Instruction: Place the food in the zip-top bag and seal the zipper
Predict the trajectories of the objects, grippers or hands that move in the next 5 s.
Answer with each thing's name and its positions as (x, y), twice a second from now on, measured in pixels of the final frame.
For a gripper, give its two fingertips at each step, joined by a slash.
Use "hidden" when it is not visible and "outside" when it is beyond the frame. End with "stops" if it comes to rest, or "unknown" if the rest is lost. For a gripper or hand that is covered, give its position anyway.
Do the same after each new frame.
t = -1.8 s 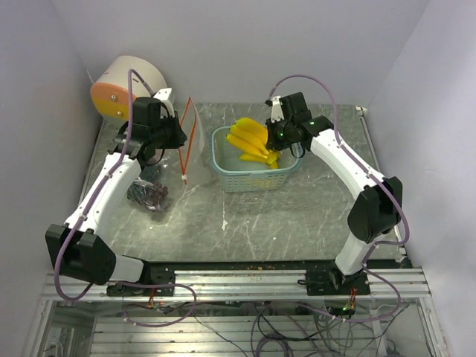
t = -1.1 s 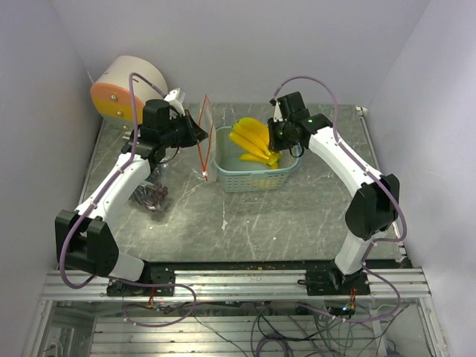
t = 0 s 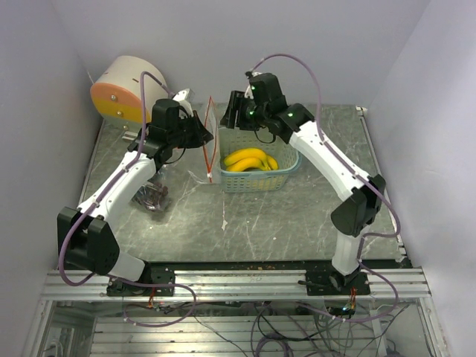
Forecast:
clear zip-top bag with orange zipper: (206, 145) (203, 143) (199, 141) (195, 141) (187, 137) stops
bunch of yellow bananas: (247, 160) (247, 160) (247, 160) (247, 160) (247, 160) (247, 160) (247, 160) (246, 160) (245, 158) (244, 137) (229, 110)
robot's left gripper: (214, 137)/(214, 137) (213, 137)/(213, 137) (209, 130)/(209, 130) (174, 119)/(174, 119) (157, 126)/(157, 126) (165, 127)/(165, 127) (167, 127)/(167, 127) stops
robot's right gripper: (221, 123)/(235, 124) (211, 122)/(226, 123) (212, 131)/(223, 132) (223, 142)/(228, 141) (205, 135)/(226, 132) (200, 121)/(219, 114) (232, 127)/(255, 122) (249, 163)/(268, 151) (258, 176)/(274, 165) (267, 154)/(272, 152) (260, 121)/(266, 118)

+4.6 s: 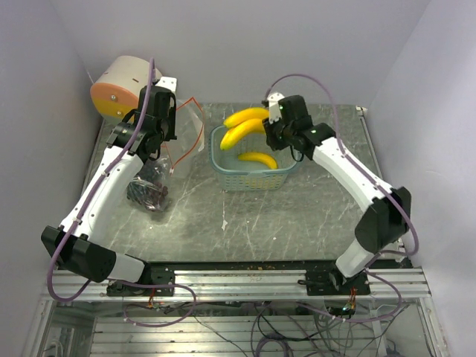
clear zip-top bag with orange zipper: (184, 138) (187, 139) (189, 139) (190, 137) (193, 135) (197, 137) (199, 142) (198, 141) (194, 140) (192, 143) (192, 146)
bunch of yellow bananas: (245, 126) (222, 104) (218, 104) (215, 114) (206, 127) (197, 138) (195, 149) (192, 152) (189, 149) (188, 152) (188, 155)
robot's left gripper: (167, 127)/(167, 127) (171, 128)/(171, 128) (177, 126)/(177, 126) (181, 120)/(181, 120) (188, 119)/(188, 119) (191, 115)/(191, 115) (197, 133)/(197, 133) (189, 122)/(189, 122) (172, 125)/(172, 125) (178, 123)/(178, 123) (180, 124)/(180, 124)
robot's right gripper: (269, 142)/(274, 139) (250, 112)/(256, 109) (248, 116)/(254, 113) (248, 127)/(254, 123) (232, 126)/(237, 121) (218, 141)/(236, 119) (231, 88)/(261, 74) (233, 110)/(256, 105) (248, 160)/(269, 152) (255, 164)/(273, 156) (263, 160)/(265, 160)

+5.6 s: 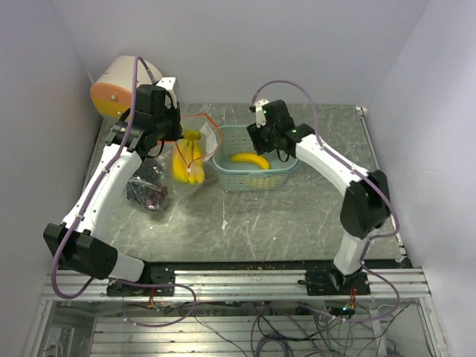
single yellow banana: (251, 158) (250, 158) (250, 158) (253, 161) (252, 162) (247, 162) (248, 138) (240, 112) (207, 109) (200, 135) (201, 146)
robot's right gripper: (256, 148)/(267, 142) (258, 165)/(270, 159) (261, 163)/(262, 163) (251, 156)/(264, 148) (256, 167)/(266, 156) (252, 174)/(257, 167) (255, 141)/(261, 137) (246, 117)/(252, 113) (205, 118)/(211, 116) (193, 131)/(212, 124) (228, 126)/(254, 119)

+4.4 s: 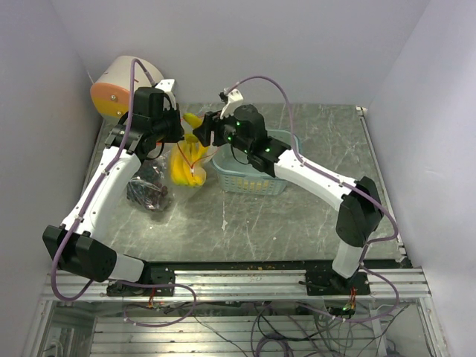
single yellow banana: (200, 132) (201, 144) (201, 149) stops
single yellow banana: (253, 184) (253, 184) (256, 186) (253, 197) (247, 203) (249, 201) (248, 193) (235, 152) (213, 108) (195, 122) (197, 138)
light blue plastic basket: (256, 160) (256, 160) (255, 162) (254, 171) (250, 182) stops
robot's right gripper: (194, 131)/(209, 126) (217, 123)/(243, 115) (243, 174)/(262, 163) (245, 193)/(259, 180) (231, 205)/(241, 190) (228, 210)/(235, 197) (239, 199)/(242, 195) (225, 145)/(230, 140) (206, 108)/(206, 106) (189, 121)/(191, 120) (188, 130)/(195, 130)

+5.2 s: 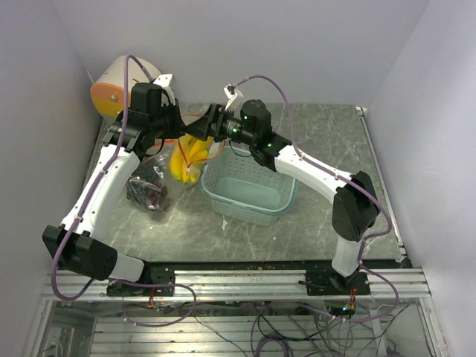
clear zip-top bag with orange zipper: (194, 147) (196, 139) (200, 136) (210, 133) (224, 125) (234, 119) (235, 112) (228, 112) (223, 116) (220, 130) (215, 147)
bunch of yellow bananas: (185, 156) (186, 148) (189, 144) (202, 140) (223, 134) (237, 129) (242, 121) (232, 122) (223, 128) (214, 145) (205, 165)
single yellow banana: (200, 152) (202, 145) (206, 144) (216, 139) (224, 133) (223, 139) (225, 135) (223, 133) (221, 135) (220, 146) (214, 161)
single yellow banana: (197, 144) (199, 135) (205, 131) (211, 131) (222, 125) (236, 119) (241, 117) (232, 114) (226, 119) (218, 138) (207, 160)
light blue plastic basket: (249, 185) (249, 185) (249, 185) (252, 186) (257, 186) (257, 186) (257, 186) (257, 186) (257, 187) (258, 192) (259, 196)
robot's left gripper: (187, 127)/(187, 127) (185, 117)/(185, 117) (191, 115)/(191, 115) (201, 121)/(201, 121) (182, 124)/(204, 127) (180, 134)/(201, 144) (184, 124)/(201, 132) (196, 128)/(209, 134) (208, 127)/(208, 127) (203, 135)/(204, 136) (195, 140)/(195, 140)
robot's right gripper: (184, 129)/(196, 129) (203, 114)/(222, 110) (218, 112)/(233, 107) (225, 112)/(226, 111) (249, 103)/(250, 103) (243, 94)/(243, 95) (234, 83)/(235, 83) (233, 79)/(233, 80) (234, 89)/(234, 90) (247, 105)/(248, 106) (246, 117)/(252, 121)

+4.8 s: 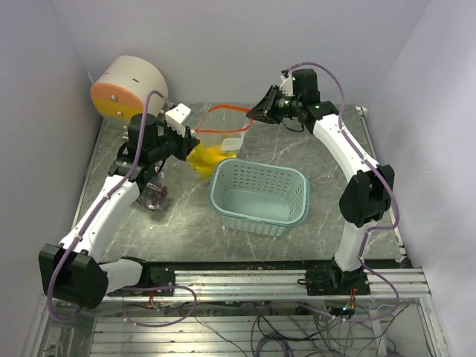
clear zip-top bag with orange zipper: (217, 141) (211, 157) (211, 157) (210, 159) (210, 159) (209, 160) (209, 159) (209, 159) (207, 158) (204, 155) (202, 154)
bunch of yellow bananas: (207, 159) (202, 174) (202, 173) (201, 173) (201, 173) (201, 174) (201, 173) (200, 173) (198, 171) (193, 168) (191, 167)
single yellow banana: (216, 157) (209, 167) (208, 166) (207, 168) (207, 168) (206, 169) (207, 168) (206, 168) (205, 166) (202, 162) (199, 161)
single yellow banana: (208, 154) (204, 169) (204, 168) (202, 170) (202, 170) (201, 171) (201, 170) (201, 170) (199, 168) (195, 165) (193, 164)
robot's left gripper: (199, 140)/(199, 141) (197, 143)/(197, 143) (196, 141)/(196, 141) (197, 139)/(197, 139) (200, 140)/(200, 140) (199, 140)/(199, 140) (199, 140)/(199, 140) (199, 140)/(199, 140) (198, 135)/(198, 135) (191, 127)/(191, 127) (185, 124)/(185, 124)
robot's right gripper: (247, 115)/(249, 116) (241, 119)/(251, 118) (209, 117)/(211, 110) (205, 130)/(205, 125) (200, 130)/(200, 126) (198, 133)/(198, 128) (197, 138)/(196, 130) (196, 134)/(196, 132) (209, 130)/(209, 128) (227, 133)/(227, 132) (239, 141)/(240, 140)

